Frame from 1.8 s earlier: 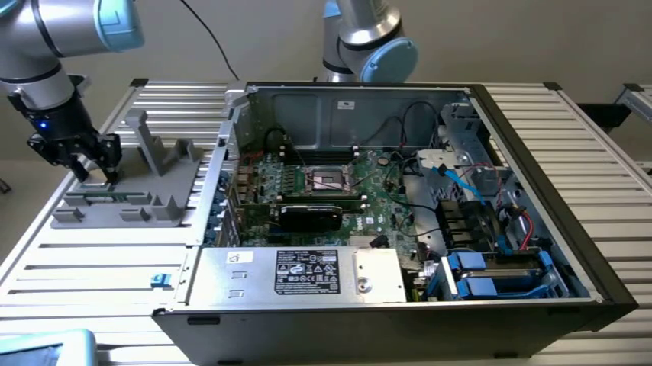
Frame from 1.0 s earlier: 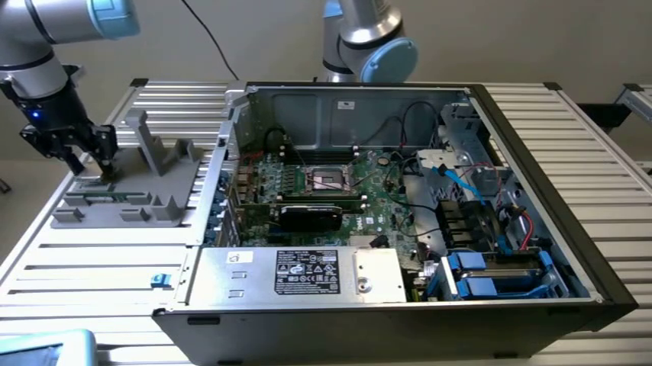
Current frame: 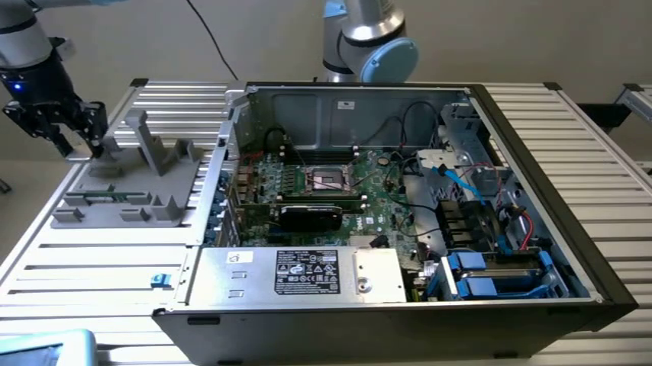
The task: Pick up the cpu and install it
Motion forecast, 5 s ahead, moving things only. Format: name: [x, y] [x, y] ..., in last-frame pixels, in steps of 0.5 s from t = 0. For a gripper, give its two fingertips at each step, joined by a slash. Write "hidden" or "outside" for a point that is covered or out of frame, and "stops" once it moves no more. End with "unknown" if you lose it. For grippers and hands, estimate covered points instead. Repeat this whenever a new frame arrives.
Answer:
silver square CPU: [80, 155] [77, 144] [73, 133] [71, 122] [69, 111] [72, 99] [77, 90] [85, 84] [95, 80] [107, 75] [120, 71]
gripper: [97, 155]/[70, 154] [94, 145]/[66, 144] [91, 135]/[62, 134] [89, 124]/[59, 123] [88, 112]/[58, 111] [92, 100]/[60, 99] [97, 91]/[64, 89] [105, 86]/[72, 84] [115, 82]/[82, 80] [127, 78]/[93, 76] [139, 73]/[106, 71]

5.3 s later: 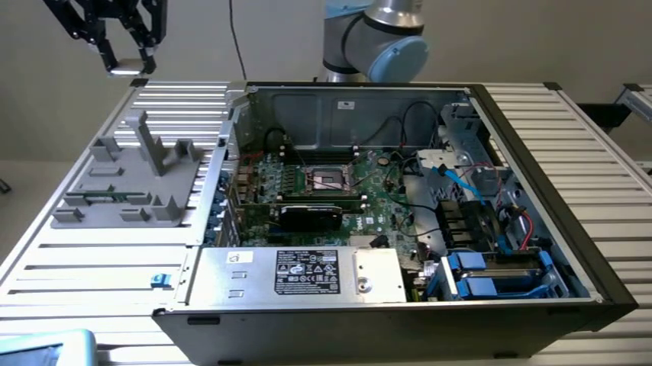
silver square CPU: [128, 68] [145, 68] [161, 67] [178, 66] [194, 66] [210, 66] [227, 66] [242, 67] [256, 68] [270, 69] [285, 71]
gripper: [148, 70]/[114, 68] [163, 69]/[130, 67] [179, 69]/[146, 67] [195, 69]/[162, 67] [211, 69]/[179, 67] [227, 69]/[195, 67] [243, 69]/[211, 67] [259, 69]/[227, 67] [272, 70]/[240, 69] [286, 71]/[254, 70] [300, 73]/[268, 72]

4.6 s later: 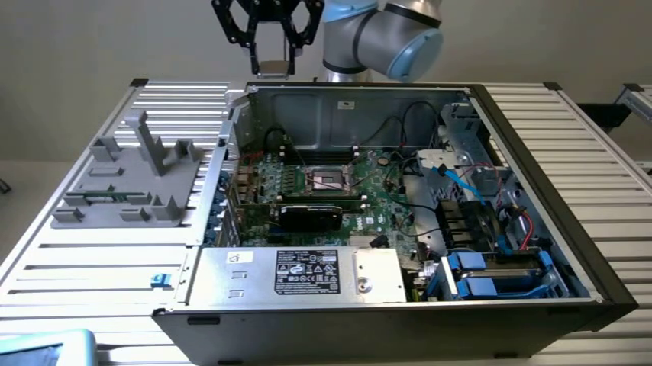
silver square CPU: [273, 69] [288, 71] [298, 75] [307, 79] [312, 85] [319, 90] [326, 94] [329, 96] stops
gripper: [289, 71]/[257, 71] [302, 73]/[271, 73] [314, 76]/[283, 76] [321, 81]/[291, 81] [327, 87]/[296, 87] [333, 91]/[304, 91] [340, 95]/[311, 95] [345, 100]/[316, 100] stops

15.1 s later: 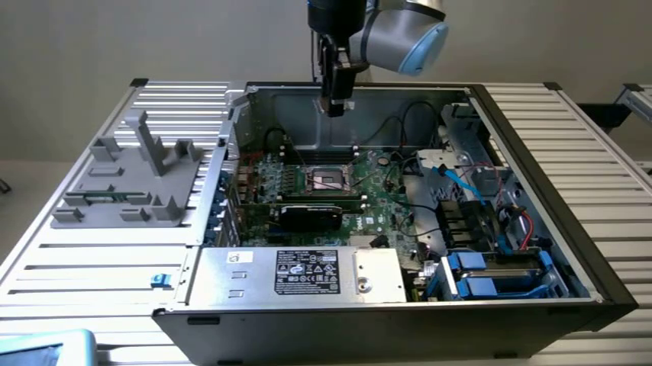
silver square CPU: [331, 105] [331, 108] [332, 112] [332, 115] [332, 121] [332, 127] [331, 133] [331, 139] [331, 144] [330, 149] [330, 153]
gripper: [335, 114]/[329, 98] [334, 115]/[330, 99] [332, 118]/[330, 102] [332, 124]/[330, 107] [332, 131]/[330, 114] [332, 136]/[331, 119] [332, 142]/[331, 125] [332, 148]/[331, 131] [331, 154]/[331, 136] [331, 159]/[331, 141] [330, 163]/[331, 145]

